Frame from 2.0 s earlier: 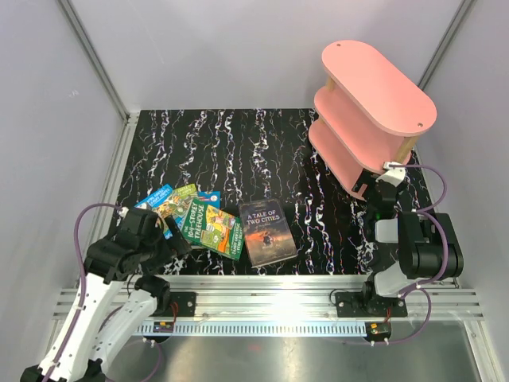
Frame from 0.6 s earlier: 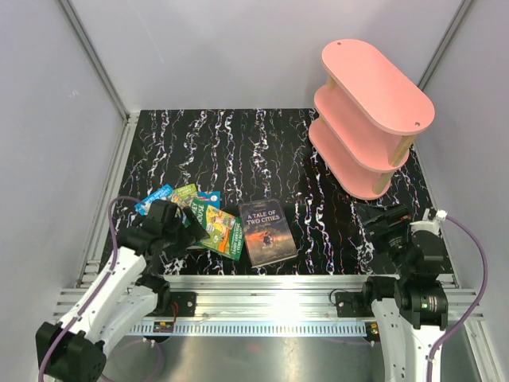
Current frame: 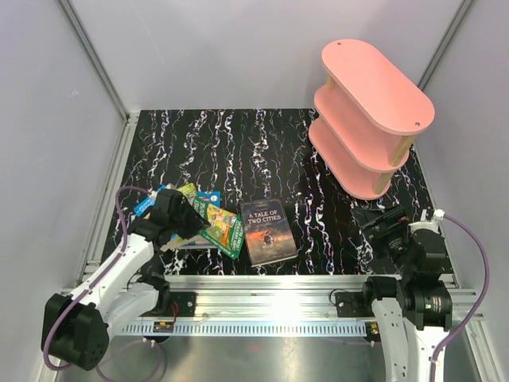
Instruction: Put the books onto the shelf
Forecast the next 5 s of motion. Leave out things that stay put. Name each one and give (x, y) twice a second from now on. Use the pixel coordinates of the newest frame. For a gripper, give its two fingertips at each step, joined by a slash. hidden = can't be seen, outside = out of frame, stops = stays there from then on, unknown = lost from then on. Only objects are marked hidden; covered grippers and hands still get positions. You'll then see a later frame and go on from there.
dark green Treehouse book: (215, 226) (212, 192) (263, 132) (303, 113) (316, 121) (316, 128) (316, 136) (321, 143) (328, 144) (331, 135) (339, 97)
light blue 26-Storey Treehouse book: (161, 216) (151, 224) stops
robot's left gripper: (204, 227)/(208, 224) (202, 197)/(207, 194) (237, 109)/(241, 106) (293, 118)/(296, 115) (302, 120)/(303, 116) (304, 124)/(305, 120) (300, 134)/(302, 129) (303, 139)/(305, 135) (311, 142)/(313, 137) (309, 142)/(310, 138) (290, 131)/(304, 120)
robot's right gripper: (354, 209)/(364, 228) (344, 206)/(354, 226) (337, 192)/(348, 210) (335, 186)/(343, 199) (340, 155)/(350, 174) (340, 147)/(344, 166) (350, 160)/(357, 177) (339, 159)/(344, 178) (337, 152)/(341, 170) (341, 155)/(342, 159) (348, 117)/(350, 121)

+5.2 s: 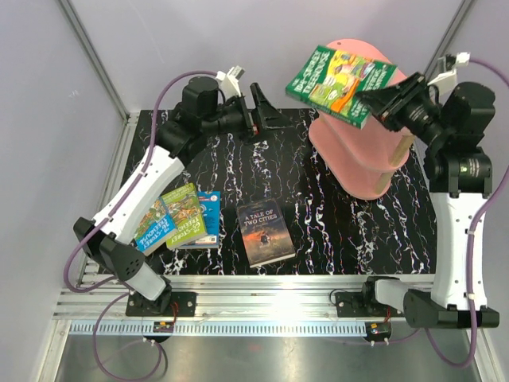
dark green Treehouse book: (341, 84) (393, 68) (397, 76) (389, 85) (387, 90) (396, 89) (405, 88) (393, 93) stops
robot's left gripper: (274, 133)/(291, 122) (244, 148)/(262, 134) (243, 153)/(261, 140) (242, 155)/(259, 141) (243, 158)/(260, 144) (242, 159)/(259, 145) (241, 159)/(258, 145) (241, 158)/(258, 144) (241, 159)/(258, 146) (242, 164)/(260, 149) (241, 194)/(264, 182)
robot's right gripper: (358, 94)/(361, 98) (398, 76)/(402, 81) (404, 82)/(408, 88) (391, 96)/(395, 102) (396, 101)/(399, 106) (399, 102)/(402, 108) (415, 101)/(418, 107) (400, 106)/(403, 112) (398, 93)/(413, 120) (412, 118)/(432, 146) (380, 163)/(402, 186)

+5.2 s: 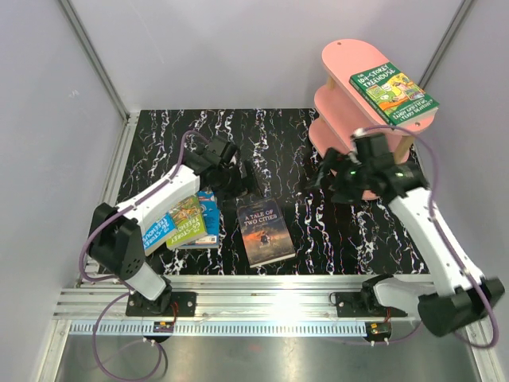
A Tale of Two Cities book: (266, 232) (266, 232) (268, 232) (272, 231) (272, 233) (267, 238) (264, 232) (264, 225) (261, 221) (260, 213) (261, 205)
robot's left gripper: (237, 207)/(262, 197) (231, 237)/(256, 229) (241, 237)/(264, 228) (250, 236)/(271, 225) (251, 236)/(272, 226) (246, 238)/(267, 228) (244, 230)/(266, 222) (235, 217)/(256, 208) (243, 209)/(260, 200) (246, 202)/(257, 195) (249, 193)/(251, 191)
robot's right gripper: (309, 186)/(333, 198) (288, 213)/(310, 223) (277, 213)/(296, 224) (282, 217)/(290, 223) (285, 220)/(290, 222) (284, 231)/(284, 231) (281, 220)/(281, 220) (284, 214)/(284, 214) (281, 213)/(281, 213) (274, 200)/(274, 200) (274, 192)/(274, 192)

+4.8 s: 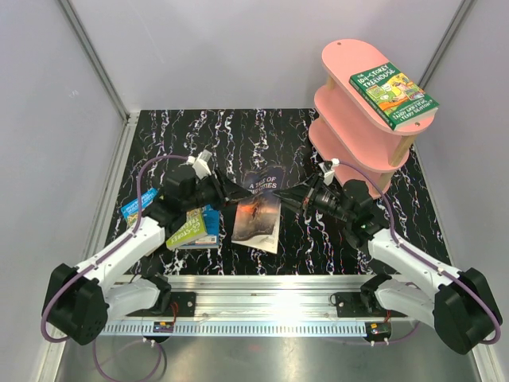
A Tale of Two Cities book: (259, 208) (256, 202) (252, 199) (259, 181) (271, 147) (273, 134) (272, 129) (303, 105) (359, 70) (385, 60) (392, 68)
robot's left gripper: (247, 198)/(252, 193) (251, 191)/(258, 180) (253, 188)/(257, 182) (255, 166)/(262, 159) (265, 132)/(268, 120) (267, 120)/(266, 107) (264, 125)/(263, 111) (256, 118)/(257, 116) (274, 103)/(274, 103) (270, 123)/(270, 123) (261, 134)/(261, 134)
robot's right gripper: (273, 195)/(273, 195) (274, 192)/(274, 192) (275, 194)/(275, 194) (286, 178)/(300, 191) (291, 189)/(304, 203) (278, 161)/(286, 176) (280, 158)/(282, 161) (314, 111)/(318, 114) (376, 85)/(379, 89) (409, 64)/(409, 69) (405, 78)/(404, 84)

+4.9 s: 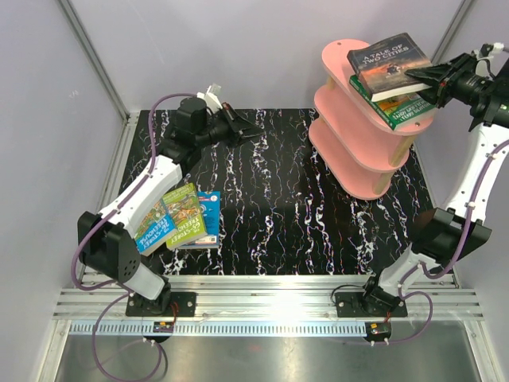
dark green Treehouse book: (394, 95) (394, 95) (394, 95) (394, 95) (394, 95) (388, 92) (381, 88) stops
A Tale of Two Cities book: (391, 66) (396, 72) (400, 78) (404, 84) (408, 90) (403, 89) (395, 86) stops
robot's left gripper: (263, 130)/(263, 130) (256, 137)/(256, 137) (258, 133)/(258, 133) (258, 135)/(258, 135) (260, 138)/(260, 138) (262, 142)/(262, 142) (268, 139)/(268, 139) (267, 146)/(267, 146) (210, 177)/(229, 158) (155, 203)/(179, 187) (141, 219)/(166, 216)
robot's right gripper: (407, 73)/(406, 79) (422, 70)/(419, 77) (420, 83)/(416, 90) (434, 73)/(417, 105) (447, 73)/(429, 106) (429, 88)/(427, 117) (403, 88)/(408, 115) (414, 105)/(422, 132) (383, 142)/(397, 167) (336, 180)/(346, 203) (333, 184)/(343, 205)

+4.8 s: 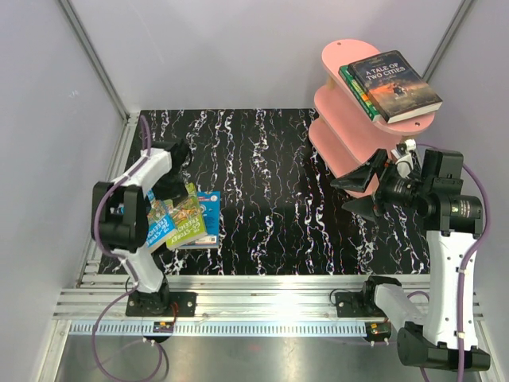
lime green Treehouse book: (184, 216) (185, 217) (186, 218) (196, 212) (210, 209) (224, 206) (238, 201) (254, 191) (270, 180) (285, 179) (304, 181)
light blue 26-Storey Treehouse book: (151, 224) (137, 232) (132, 236) (146, 232) stops
blue book with barcode: (200, 220) (201, 219) (203, 219) (211, 217) (225, 218) (239, 218) (252, 218) (254, 219) stops
robot's left gripper: (147, 213)/(172, 205) (145, 238)/(155, 238) (150, 241)/(150, 241) (171, 215)/(184, 210) (185, 208)/(194, 204) (213, 201)/(220, 198) (221, 201)/(227, 198) (208, 205)/(232, 194) (223, 197)/(242, 180) (250, 207)/(268, 190) (282, 192)/(286, 187)
robot's right gripper: (333, 184)/(343, 204) (332, 185)/(343, 205) (332, 184)/(344, 204) (312, 181)/(325, 200) (282, 180)/(298, 197) (244, 193)/(260, 207) (239, 207)/(243, 210) (248, 199)/(252, 202) (261, 183)/(265, 187) (280, 180)/(281, 185) (302, 183)/(300, 189)

